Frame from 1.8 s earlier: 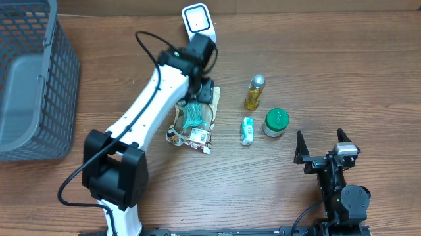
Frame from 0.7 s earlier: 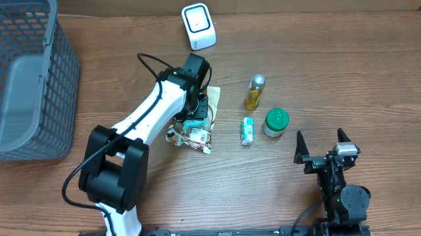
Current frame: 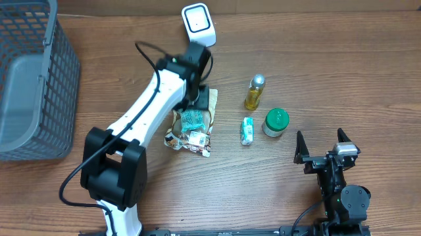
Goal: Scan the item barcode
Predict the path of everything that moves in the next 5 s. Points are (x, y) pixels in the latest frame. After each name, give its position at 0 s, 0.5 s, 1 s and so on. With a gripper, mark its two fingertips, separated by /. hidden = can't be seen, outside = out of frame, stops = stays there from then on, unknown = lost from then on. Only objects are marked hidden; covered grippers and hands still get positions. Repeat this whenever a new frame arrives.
robot's left gripper: (185, 103)/(204, 103) (140, 78)/(170, 76) (91, 81)/(126, 75) stops
robot's right gripper: (301, 132)/(336, 130) (301, 133)/(336, 130) (301, 133)/(336, 130) (301, 133)/(336, 130) (299, 133)/(334, 129) (310, 129)/(348, 126) (307, 91)/(345, 93) (283, 95)/(307, 102) (272, 109)/(300, 117) (267, 116)/(293, 122) (268, 115)/(293, 122)

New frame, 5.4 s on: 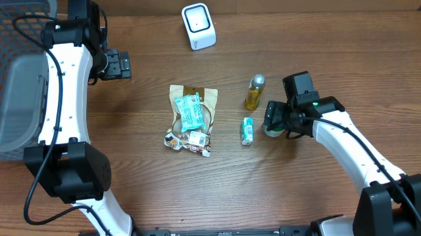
green-lidded white jar: (275, 123) (279, 123) (284, 124) (287, 124) (287, 124) (285, 124) (286, 124) (286, 124) (286, 125) (282, 128) (281, 129)
robot's right gripper: (268, 117)/(293, 124) (274, 116)/(297, 122) (282, 116)/(309, 124) (279, 110)/(310, 120) (282, 123)/(300, 128) (272, 121)/(297, 135) (272, 110)/(304, 116) (271, 116)/(303, 113) (277, 121)/(298, 119) (264, 123)/(292, 136) (268, 118)/(298, 119)

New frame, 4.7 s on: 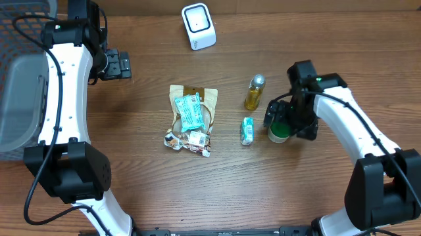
robot's right gripper: (267, 122)/(297, 133) (269, 119)/(298, 117) (269, 124)/(296, 122) (273, 125)/(291, 124) (276, 120)/(297, 128) (273, 112)/(303, 122) (275, 121)/(302, 122) (275, 122)/(299, 123) (276, 121)/(297, 122) (274, 122)/(296, 123) (269, 126)/(293, 124)

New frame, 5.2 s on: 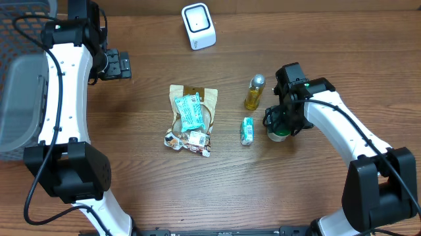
green-lidded white jar: (280, 128) (287, 130) (288, 130) (282, 130) (282, 129) (282, 129) (282, 129) (285, 129) (289, 130) stops
robot's right gripper: (272, 127)/(294, 125) (278, 125)/(303, 132) (280, 126)/(304, 133) (272, 125)/(295, 133) (276, 116)/(306, 127) (273, 119)/(298, 129) (276, 124)/(299, 133) (281, 125)/(309, 136) (281, 126)/(306, 136) (279, 124)/(302, 135) (279, 125)/(301, 135)

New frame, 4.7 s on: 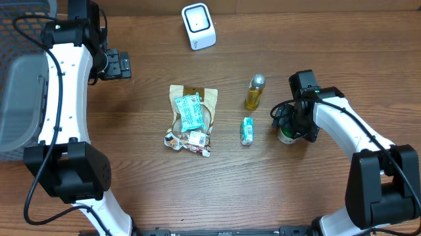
green-lidded white jar: (289, 130) (289, 130) (289, 130) (290, 130) (290, 130) (289, 129) (281, 121) (273, 114) (252, 119) (229, 132) (224, 134)
robot's right gripper: (279, 125)/(301, 135) (279, 126)/(300, 135) (279, 125)/(301, 135) (280, 127)/(301, 137) (282, 127)/(304, 137) (282, 128)/(302, 137) (287, 130)/(305, 137) (275, 106)/(294, 115) (237, 110)/(254, 121) (214, 129)/(231, 145) (212, 126)/(229, 143)

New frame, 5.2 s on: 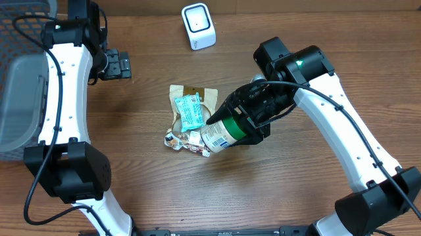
green-lidded white jar: (223, 134) (230, 114) (236, 94) (241, 78) hidden hidden hidden hidden hidden (200, 3) (200, 3)
robot's right gripper: (212, 126)/(228, 143) (211, 126)/(228, 143) (224, 102)/(242, 113) (234, 61)/(255, 61) (217, 10)/(238, 8) outside outside outside outside (194, 4)/(210, 3) (194, 2)/(210, 1)

